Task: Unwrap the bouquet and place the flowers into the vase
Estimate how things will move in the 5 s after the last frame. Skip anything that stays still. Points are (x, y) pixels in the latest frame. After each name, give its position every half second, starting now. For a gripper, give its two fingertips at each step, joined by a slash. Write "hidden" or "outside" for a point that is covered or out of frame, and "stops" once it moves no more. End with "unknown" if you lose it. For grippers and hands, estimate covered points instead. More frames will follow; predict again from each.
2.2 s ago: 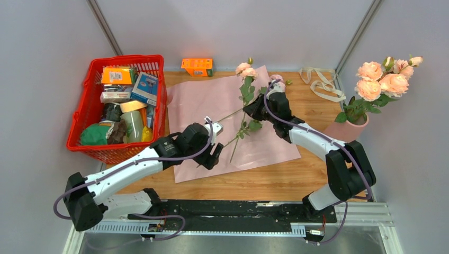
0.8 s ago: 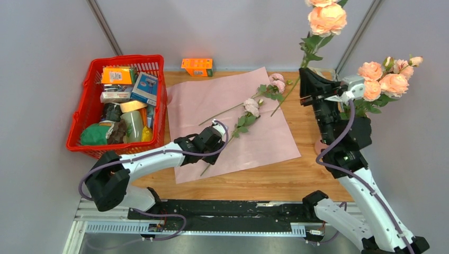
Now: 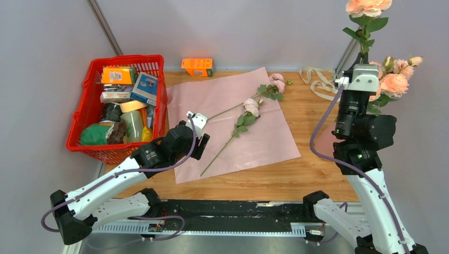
peach rose stem: (363, 46) (369, 61) (362, 81) (355, 102) (354, 104) stops
pale pink rose stem: (237, 131) (237, 131) (237, 131) (237, 131) (237, 131) (237, 131) (237, 131) (237, 130) (238, 128) (240, 118) (254, 75)
robot's left gripper: (191, 137)/(204, 145) (190, 138)/(204, 146) (186, 135)/(200, 143) (184, 134)/(199, 141) (182, 133)/(197, 140) stops
robot's right gripper: (362, 53)/(364, 53) (367, 77)/(368, 77) (361, 98)/(371, 100) (345, 89)/(369, 92) (306, 81)/(318, 82) (248, 118)/(257, 122) (243, 127)/(250, 134) (235, 129)/(240, 133) (237, 130)/(239, 132) (240, 119)/(240, 119) (251, 80)/(251, 80)

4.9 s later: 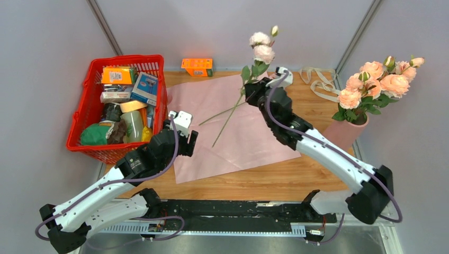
pale pink rose stem: (250, 79) (294, 47) (344, 45) (367, 51) (371, 55) (363, 67) (347, 81) (336, 84) (339, 83) stops
robot's left gripper: (179, 132)/(195, 138) (180, 132)/(196, 139) (181, 133)/(196, 140) (182, 133)/(197, 140) (182, 133)/(197, 140) (182, 133)/(198, 141) (182, 133)/(198, 141) (183, 133)/(198, 141) (182, 133)/(198, 141) (182, 133)/(197, 140) (191, 130)/(206, 138)
robot's right gripper: (247, 85)/(247, 85) (288, 62)/(288, 62) (350, 63)/(350, 63) (366, 67)/(366, 67) (375, 64)/(375, 64) (358, 80)/(358, 80) (352, 95)/(354, 95) (338, 85)/(357, 88) (321, 67)/(334, 66) (317, 74)/(327, 75) (311, 88)/(322, 89)

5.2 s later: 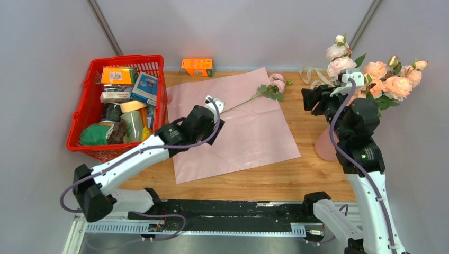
pink rose stem: (254, 97) (254, 97) (254, 97) (251, 91) (245, 73) (242, 75) (241, 77) (244, 79) (255, 76) (280, 57) (392, 52)
robot's left gripper: (199, 123)/(213, 132) (215, 110)/(225, 117) (216, 114)/(223, 119) (221, 116)/(221, 116) (221, 101)/(221, 101) (210, 116)/(210, 116) (206, 131)/(206, 131) (208, 134)/(208, 134) (210, 136)/(210, 136) (204, 130)/(212, 138) (202, 129)/(211, 138)
robot's right gripper: (303, 89)/(314, 88) (284, 107)/(293, 99) (282, 110)/(291, 100) (282, 109)/(291, 100) (281, 102)/(289, 96) (276, 96)/(286, 93) (253, 98)/(259, 97) (239, 86)/(244, 86) (240, 81)/(242, 81) (263, 67)/(263, 67) (368, 56)/(368, 56)

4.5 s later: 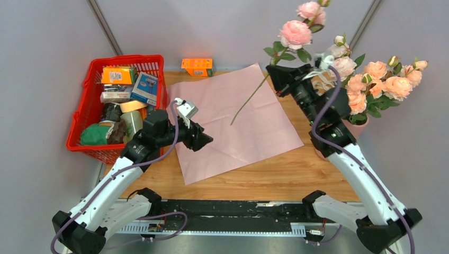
pink rose stem: (282, 55) (393, 53) (415, 68) (401, 64) (386, 60) (380, 59) (381, 68) (381, 83) (379, 91) (376, 96) (375, 99)
robot's right gripper: (269, 65)/(269, 65) (374, 57)/(374, 57) (398, 74)/(399, 74) (401, 73)/(401, 73) (380, 65)/(380, 65) (371, 70)/(372, 70) (370, 81)/(371, 81) (369, 90)/(373, 91) (366, 81)/(397, 89) (366, 77)/(394, 83) (359, 82)/(390, 88)

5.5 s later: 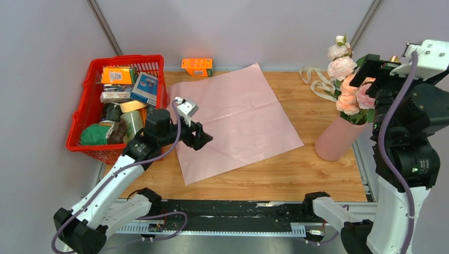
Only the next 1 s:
robot's left gripper: (201, 128)/(212, 137) (196, 124)/(208, 134) (192, 120)/(205, 130)
robot's right gripper: (366, 61)/(407, 68) (308, 57)/(336, 51) (263, 102)/(283, 97)

